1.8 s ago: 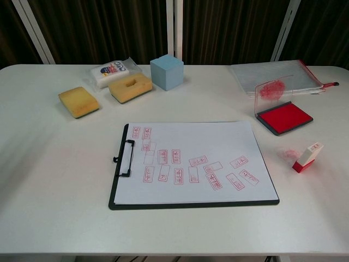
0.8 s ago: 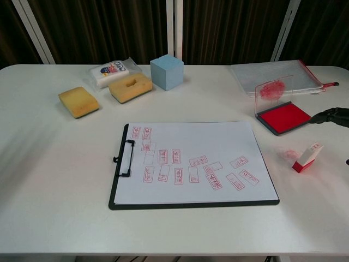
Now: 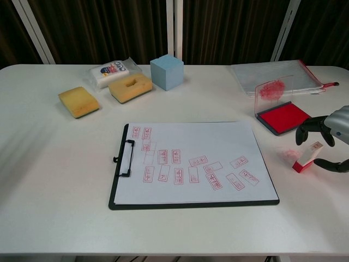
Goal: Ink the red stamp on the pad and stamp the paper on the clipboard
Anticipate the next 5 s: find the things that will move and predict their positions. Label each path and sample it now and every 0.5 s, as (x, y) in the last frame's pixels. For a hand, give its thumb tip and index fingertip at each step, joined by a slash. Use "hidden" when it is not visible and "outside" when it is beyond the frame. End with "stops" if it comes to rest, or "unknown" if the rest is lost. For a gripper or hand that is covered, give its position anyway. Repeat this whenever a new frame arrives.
red and white stamp: (308, 158) (308, 158) (307, 157) (306, 154) (306, 128) (304, 107) (298, 108) (296, 109) (293, 105) (290, 99) (261, 120)
right robot hand: (315, 161)/(299, 143) (314, 161)/(301, 147) (312, 161)/(303, 150) (311, 157)/(304, 147) (308, 130)/(303, 120) (305, 108)/(299, 99) (299, 109)/(293, 101) (296, 111)/(290, 102) (293, 107)/(288, 99) (290, 103)/(285, 93) (263, 123)/(256, 114)

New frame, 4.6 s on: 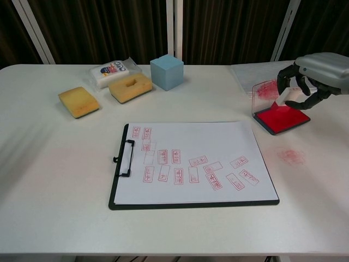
red and white stamp: (286, 100) (255, 124) (238, 135) (228, 144) (227, 146) (226, 146) (225, 146) (224, 143) (239, 130) (282, 126) (299, 144)
right robot hand: (286, 103)/(281, 94) (257, 128)/(249, 118) (239, 140)/(232, 130) (229, 148)/(222, 138) (228, 151)/(221, 141) (226, 151)/(219, 141) (226, 151)/(218, 141) (225, 148)/(218, 139) (239, 135)/(232, 125) (282, 131)/(276, 120) (299, 149)/(293, 139)

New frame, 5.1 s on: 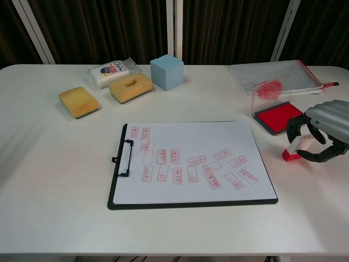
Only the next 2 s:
robot's right hand: (302, 145) (295, 146) (296, 144) (316, 111) unknown

